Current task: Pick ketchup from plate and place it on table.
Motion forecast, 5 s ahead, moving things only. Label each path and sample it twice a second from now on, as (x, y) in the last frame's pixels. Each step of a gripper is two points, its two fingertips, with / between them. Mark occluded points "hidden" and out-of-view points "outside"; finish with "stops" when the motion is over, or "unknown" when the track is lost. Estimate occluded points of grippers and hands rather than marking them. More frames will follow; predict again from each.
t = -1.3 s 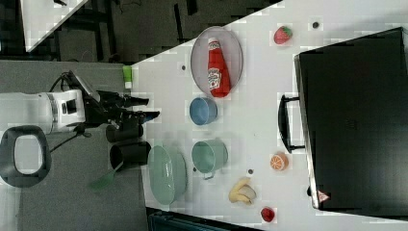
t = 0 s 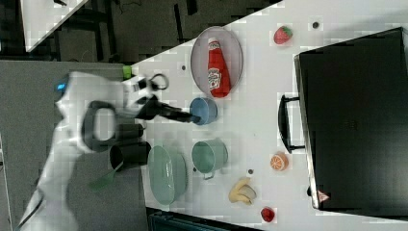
red ketchup bottle: (218, 71) (218, 71) (217, 71) (215, 72) (214, 70) (215, 65) (214, 65) (190, 63) (172, 65) (197, 89) (219, 104)
robot gripper: (201, 119)/(192, 117) (208, 103)/(199, 101) (216, 91)/(208, 90) (228, 87)/(219, 85) (234, 82)/(225, 81) (232, 77)/(224, 76) (229, 78)/(223, 76) (206, 80)/(199, 78) (188, 86)/(181, 84) (211, 114)/(203, 113) (230, 129)/(222, 129)

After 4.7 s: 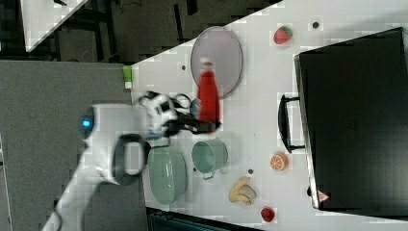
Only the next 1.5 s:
red ketchup bottle: (208, 100) (226, 107) (240, 112) (246, 113)
robot gripper: (221, 126)/(213, 126) (237, 131)/(230, 131) (243, 131)/(234, 132) (232, 125)/(221, 127)

